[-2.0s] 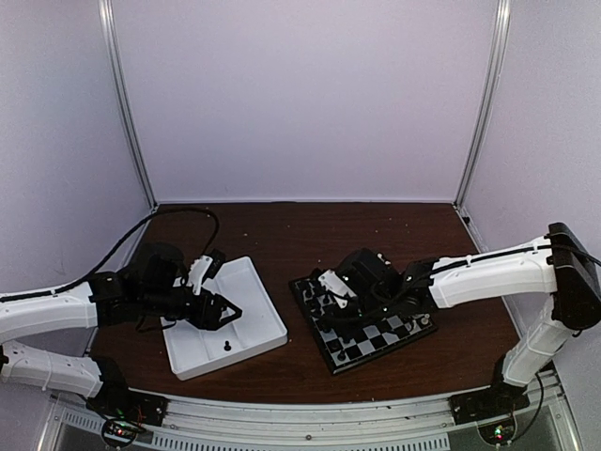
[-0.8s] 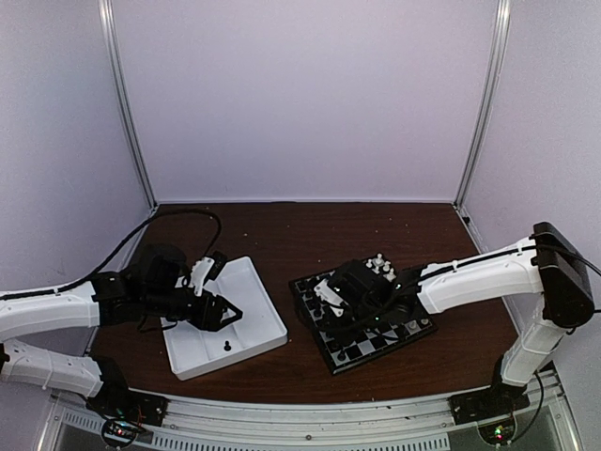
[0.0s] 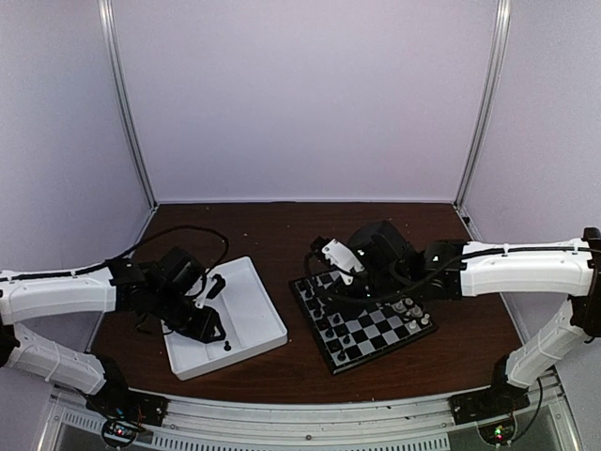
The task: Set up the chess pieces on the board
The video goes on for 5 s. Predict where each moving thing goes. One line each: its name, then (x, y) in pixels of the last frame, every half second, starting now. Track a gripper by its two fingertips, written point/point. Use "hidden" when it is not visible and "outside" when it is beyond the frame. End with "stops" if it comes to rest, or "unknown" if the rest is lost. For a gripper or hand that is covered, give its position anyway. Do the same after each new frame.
black chess pawn: (227, 346) (227, 346) (227, 346) hidden hidden (236, 324) (239, 325) (240, 324) (243, 322) (280, 297) hidden
left gripper: (221, 340)/(225, 335) (226, 349)/(234, 346) (222, 345)/(227, 343) (216, 334)/(222, 331) (224, 331)/(228, 327) (237, 331)/(239, 327) (240, 332)/(242, 328) (241, 332)/(243, 328) (241, 332)/(243, 328) (240, 329)/(242, 325) (232, 320)/(233, 315)
right gripper: (328, 307)/(323, 298) (331, 305)/(327, 296) (333, 304)/(328, 294) (306, 311)/(302, 303) (254, 321)/(250, 316) (237, 322)/(231, 317) (241, 321)/(235, 315) (242, 321)/(238, 316) (244, 321)/(241, 318) (281, 297)/(279, 293) (329, 295)/(327, 292)

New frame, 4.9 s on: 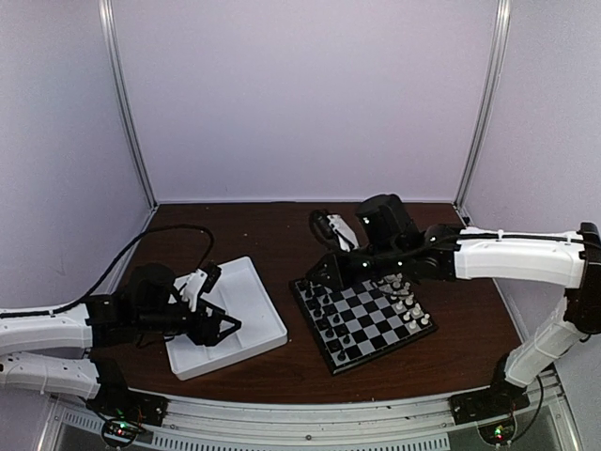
black chess pawn: (307, 279) hidden hidden hidden (353, 351) stops
white plastic tray: (221, 317) (221, 317) (221, 317) (221, 317) (221, 317) (221, 317) (221, 317) (228, 315) (233, 313) stops
left gripper: (239, 327)/(240, 322) (206, 317)/(209, 312) (183, 320)/(188, 316) (186, 322)/(192, 319) (187, 323)/(193, 320) (187, 324)/(193, 321) (189, 324)/(194, 322) (197, 323)/(203, 322) (206, 306)/(211, 300) (197, 280)/(200, 270) (183, 261)/(186, 248)
right gripper: (308, 279)/(306, 275) (353, 315)/(351, 311) (359, 331)/(357, 327) (350, 351)/(348, 348) (354, 352)/(351, 348) (355, 352)/(351, 346) (352, 349)/(349, 340) (366, 330)/(362, 322) (405, 282)/(403, 270) (451, 268)/(450, 249) (471, 267)/(472, 249)

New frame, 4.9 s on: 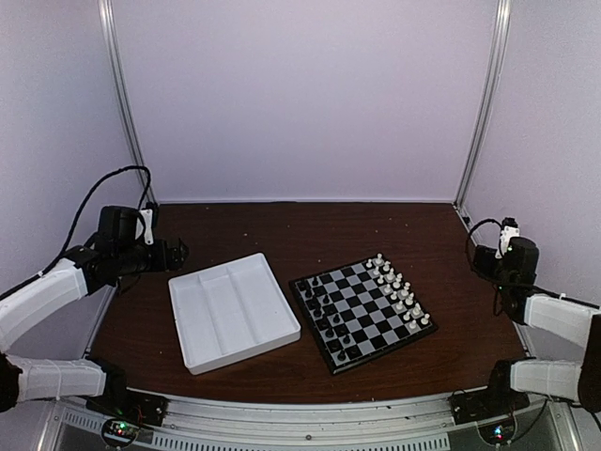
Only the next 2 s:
left gripper: (183, 260)/(186, 247) (179, 267)/(183, 250) (168, 276)/(170, 256) (166, 288)/(168, 269) (171, 282)/(174, 262)
right gripper: (474, 267)/(476, 248) (451, 270)/(450, 251) (445, 267)/(445, 247) stops

